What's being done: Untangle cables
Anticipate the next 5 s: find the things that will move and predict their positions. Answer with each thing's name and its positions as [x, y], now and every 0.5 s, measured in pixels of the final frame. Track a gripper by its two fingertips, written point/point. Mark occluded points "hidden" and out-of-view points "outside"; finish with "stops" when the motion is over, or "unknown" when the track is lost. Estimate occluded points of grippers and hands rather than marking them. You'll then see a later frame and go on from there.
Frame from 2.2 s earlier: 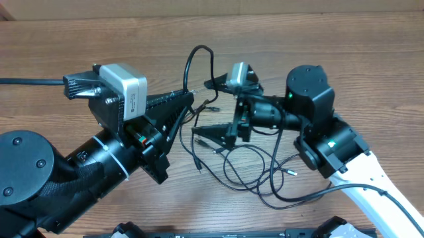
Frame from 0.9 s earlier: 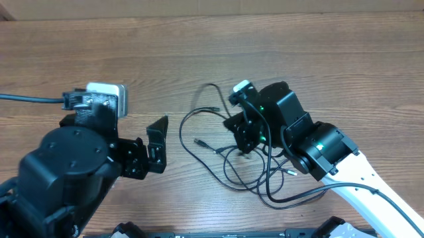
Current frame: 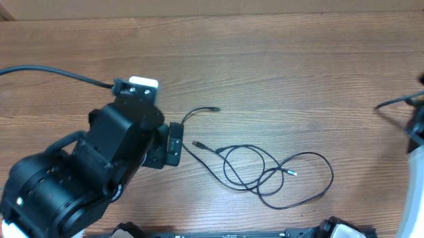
short black cable: [411, 109] [422, 151] [415, 139] [409, 129] hidden hidden [409, 129] [409, 129] hidden hidden [409, 129]
long black cable with silver plug: [257, 164] [257, 164] [257, 164] [257, 164] [257, 164] [257, 164] [257, 164] [260, 162] [263, 115] [275, 99] [325, 61]
robot's left gripper: [126, 119]/[176, 127] [138, 113]/[185, 122] [153, 100]/[199, 108] [130, 103]/[180, 106] [68, 148]/[122, 145] [75, 151]/[128, 149] [80, 151]/[132, 150] [80, 152]/[133, 150] [84, 154]/[136, 151] stops
robot's right gripper: outside outside outside outside [343, 97]/[356, 124] [314, 128]/[323, 162] [315, 136]/[320, 163] [305, 145]/[305, 145] [307, 53]/[307, 53] [292, 43]/[292, 43] outside

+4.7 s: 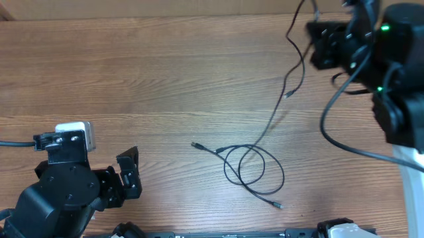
long black cable with silver plug: [280, 97] [355, 36] [409, 32] [366, 45] [365, 50] [363, 56] [359, 56] stops
robot's right gripper: [317, 21]/[317, 21] outside outside [377, 26]/[377, 26] [367, 23]/[397, 35] outside [309, 22]/[336, 28] [264, 90]/[298, 93] [235, 133]/[267, 132] [212, 177]/[241, 167] [223, 175]/[247, 164]

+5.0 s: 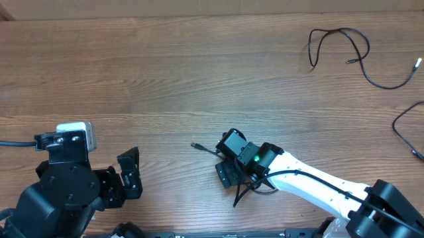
coiled black USB cable: [244, 166] [243, 166] [242, 165] [242, 165] [242, 165] [241, 166] [241, 167] [240, 168] [240, 168] [240, 168] [233, 168]
robot's right gripper: [223, 175]/[247, 164] [228, 183]/[247, 172] [235, 177]/[235, 177] [240, 161]/[249, 157] [217, 183]/[232, 170] [225, 188]/[237, 174] [221, 190]/[231, 177] [220, 187]/[227, 177] [216, 181]/[229, 165] [223, 189]/[234, 174] [222, 177]/[222, 177]

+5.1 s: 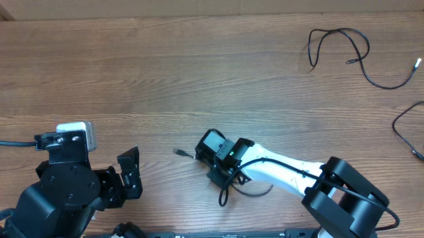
coiled black USB cable: [232, 169] [283, 128] [313, 116] stops
robot's right gripper: [220, 174]/[220, 174] [271, 122]/[271, 122] [299, 109]/[299, 109] [290, 95]/[318, 95] [316, 20]/[354, 23] outside outside [328, 93]/[375, 82] [354, 128]/[410, 114] [368, 127]/outside [360, 152]/[422, 135]

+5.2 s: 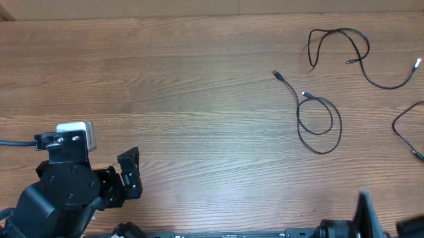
robot's left gripper: [87, 155]/[137, 151] [87, 155]/[137, 151] [87, 155]/[137, 151] [87, 155]/[137, 151] [87, 155]/[137, 151] [87, 155]/[137, 151] [87, 155]/[137, 151] [87, 155]/[137, 151] [87, 155]/[137, 151] [51, 168]/[99, 146] outside/[39, 232]
robot's right gripper: [370, 194]/outside [382, 201]/outside [356, 162]/[412, 152] [325, 131]/[366, 125] [312, 130]/[347, 126] [311, 132]/[344, 133] stops

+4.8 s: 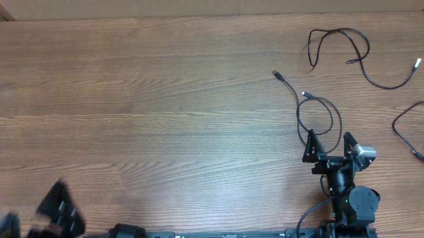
robot's left gripper: [17, 214]/[61, 184] outside outside outside outside outside [37, 219]/[55, 197] [82, 161]/[99, 141] [98, 154]/[116, 135] [105, 145]/[136, 136] [111, 142]/[146, 139]

